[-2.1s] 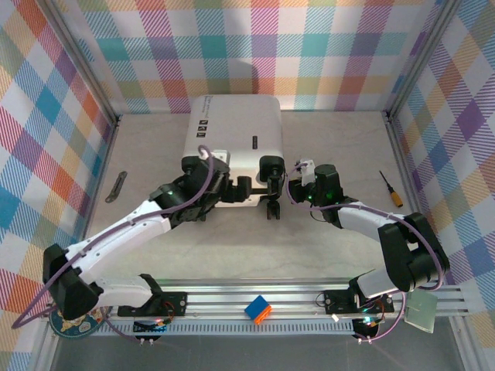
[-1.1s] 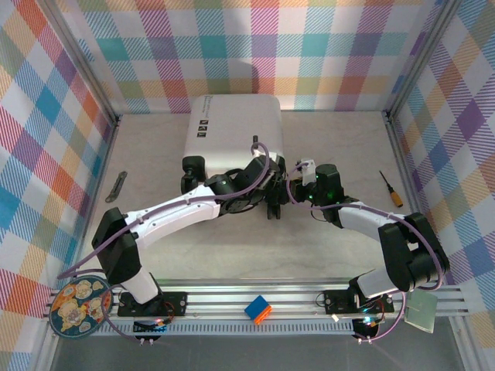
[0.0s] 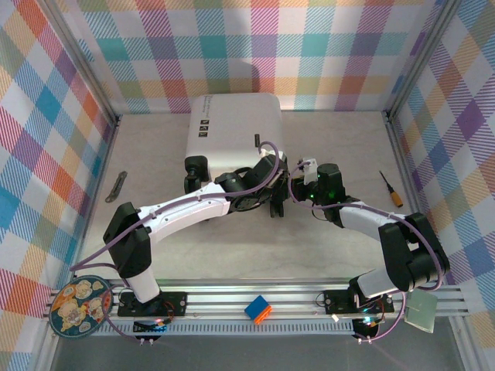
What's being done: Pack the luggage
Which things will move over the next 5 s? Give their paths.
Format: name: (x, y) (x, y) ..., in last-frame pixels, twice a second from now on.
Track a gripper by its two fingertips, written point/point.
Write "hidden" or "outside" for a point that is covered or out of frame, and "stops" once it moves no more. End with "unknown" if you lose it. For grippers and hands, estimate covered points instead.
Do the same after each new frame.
silver wheeled suitcase: (235, 150) (233, 151) (229, 153) (236, 156) (244, 159) (251, 162) (258, 156) (264, 151) stops
robot's left gripper: (272, 181)/(287, 184) (268, 185)/(281, 188) (259, 192)/(271, 196) (254, 208)/(265, 212) (229, 210)/(246, 216) (200, 191)/(218, 193) (189, 173)/(205, 172) (204, 161)/(226, 162) (241, 188)/(264, 197) (254, 193)/(274, 203) (260, 195)/(270, 200)
robot's right gripper: (289, 181)/(289, 181) (288, 181)/(288, 181) (283, 177)/(284, 177) (296, 156)/(296, 156) (314, 156)/(314, 156) (306, 175)/(306, 175) (313, 172)/(314, 172) (321, 163)/(321, 163) stops

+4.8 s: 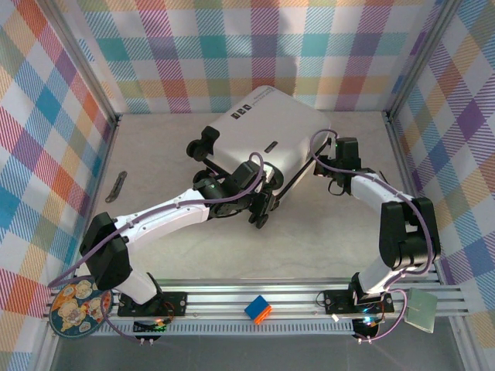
silver wheeled suitcase: (264, 151) (264, 151) (260, 157) (259, 157) (259, 158) (258, 159) (252, 155) (254, 152) (255, 151) (255, 151) (249, 154)
robot's left gripper: (258, 194)/(270, 200) (259, 195)/(269, 201) (251, 201)/(260, 207) (209, 194)/(234, 204) (196, 193)/(219, 195) (197, 189)/(218, 189) (179, 172)/(200, 169) (168, 153)/(192, 150) (161, 154)/(188, 148) (183, 152)/(208, 148) (202, 143)/(225, 140)
robot's right gripper: (320, 162)/(320, 162) (329, 153)/(329, 153) (331, 149)/(331, 149) (341, 135)/(352, 140) (323, 120)/(338, 129) (311, 125)/(323, 132) (302, 154)/(318, 155) (283, 199)/(300, 194) (295, 188)/(317, 186) (299, 168)/(321, 171) (293, 163)/(311, 165)

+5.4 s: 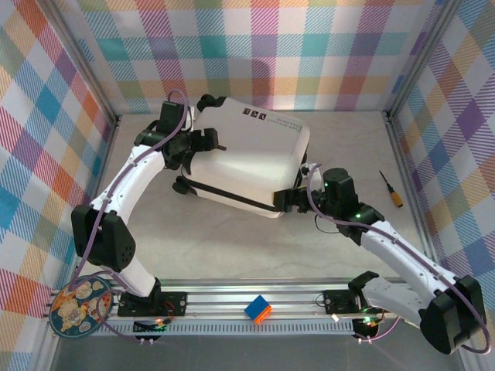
robot's left gripper: (189, 141)/(214, 139) (190, 141)/(218, 143) (187, 156)/(214, 158) (187, 156)/(213, 156) (221, 147)/(247, 151) (300, 148)/(322, 156) (334, 163)/(355, 170) (321, 164)/(344, 170) (311, 170)/(333, 178) (312, 156)/(336, 163) (315, 151)/(339, 157)
robot's right gripper: (272, 195)/(291, 191) (290, 182)/(310, 182) (292, 189)/(310, 188) (287, 225)/(301, 220) (285, 221)/(294, 217) (281, 218)/(287, 215) (283, 215)/(283, 215) (289, 213)/(289, 213) (291, 209)/(292, 209) (281, 222)/(287, 218) (274, 219)/(281, 215)

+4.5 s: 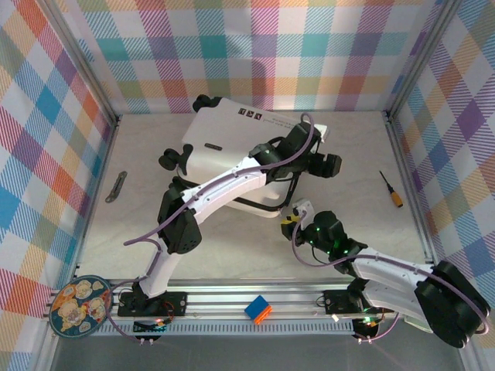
silver wheeled suitcase: (240, 155) (240, 155) (240, 155) (243, 156) (246, 158) (247, 157) (245, 154) (240, 153) (232, 156) (228, 158) (224, 158)
robot's left gripper: (312, 157)/(336, 163) (315, 151)/(339, 157) (316, 151)/(340, 157) (325, 151)/(347, 156) (321, 159)/(344, 163) (322, 160)/(343, 164) (321, 162)/(341, 165) (313, 163)/(333, 166) (301, 171)/(320, 173) (289, 178)/(308, 181) (273, 171)/(294, 174)
robot's right gripper: (281, 222)/(287, 218) (274, 219)/(281, 215) (277, 213)/(277, 213) (281, 214)/(281, 214) (285, 216)/(286, 215) (293, 212)/(293, 212) (298, 206)/(298, 206) (294, 202)/(295, 202) (284, 211)/(284, 211) (274, 220)/(274, 219) (266, 219)/(266, 219)

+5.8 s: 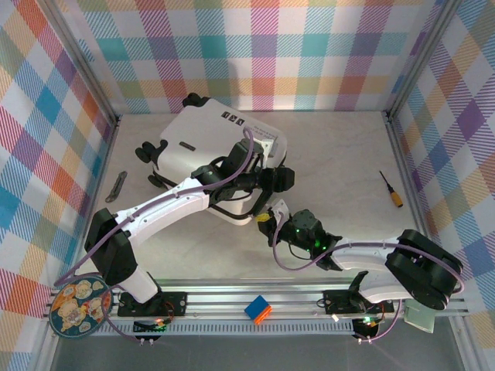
robot's left gripper: (270, 173)/(291, 176) (269, 174)/(290, 177) (269, 177)/(288, 179) (267, 176)/(287, 179) (259, 158)/(281, 162) (257, 157)/(279, 159) (254, 159)/(276, 161) (253, 161)/(274, 163) stops
robot's right gripper: (256, 219)/(256, 219) (258, 216)/(258, 216) (269, 201)/(269, 201) (278, 189)/(278, 189) (278, 188)/(279, 188) (280, 186)/(281, 186) (290, 170)/(290, 170) (279, 180)/(281, 179) (273, 195)/(279, 192) (268, 194)/(276, 189) (267, 191)/(269, 189)

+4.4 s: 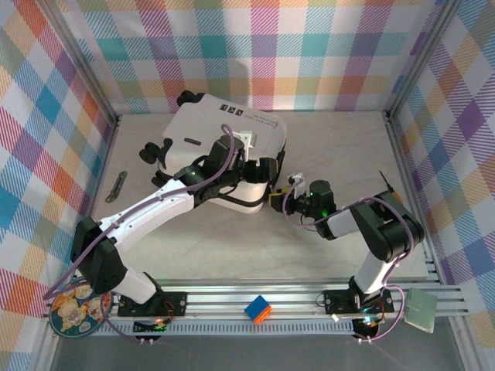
silver wheeled suitcase: (220, 151) (220, 151) (220, 151) (218, 151) (216, 152) (213, 153) (222, 154) (230, 155) (237, 157) stops
robot's left gripper: (251, 162)/(273, 164) (251, 164)/(272, 166) (252, 165)/(273, 167) (253, 165)/(274, 168) (248, 166)/(269, 168) (246, 166)/(266, 168) (245, 166)/(264, 168) (239, 165)/(259, 167) (240, 165)/(260, 167) (271, 167)/(289, 171) (262, 172)/(279, 175)
robot's right gripper: (269, 196)/(277, 191) (267, 192)/(271, 189) (267, 191)/(267, 191) (253, 210)/(253, 210) (263, 195)/(263, 195) (275, 174)/(275, 174) (284, 156)/(284, 156) (298, 169)/(298, 169) (289, 192)/(289, 192) (291, 195)/(291, 195) (305, 181)/(305, 181)

